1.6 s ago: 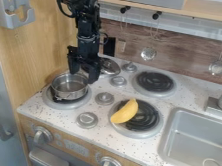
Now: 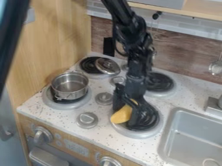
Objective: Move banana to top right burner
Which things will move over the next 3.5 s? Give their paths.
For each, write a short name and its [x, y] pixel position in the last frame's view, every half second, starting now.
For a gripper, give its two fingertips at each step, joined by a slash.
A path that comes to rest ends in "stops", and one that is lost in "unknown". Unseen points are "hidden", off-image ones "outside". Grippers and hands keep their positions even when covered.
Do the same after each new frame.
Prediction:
yellow toy banana: [126, 112] [126, 111] [132, 101] [141, 88] [147, 81] [152, 76] [152, 78] [152, 79]
black robot gripper: [116, 112]/[131, 125] [117, 112]/[130, 124] [125, 102]/[137, 112] [136, 87]/[147, 96] [142, 80]/[154, 89] [148, 76]/[160, 84] [144, 77]/[160, 86] [138, 76]/[157, 85]

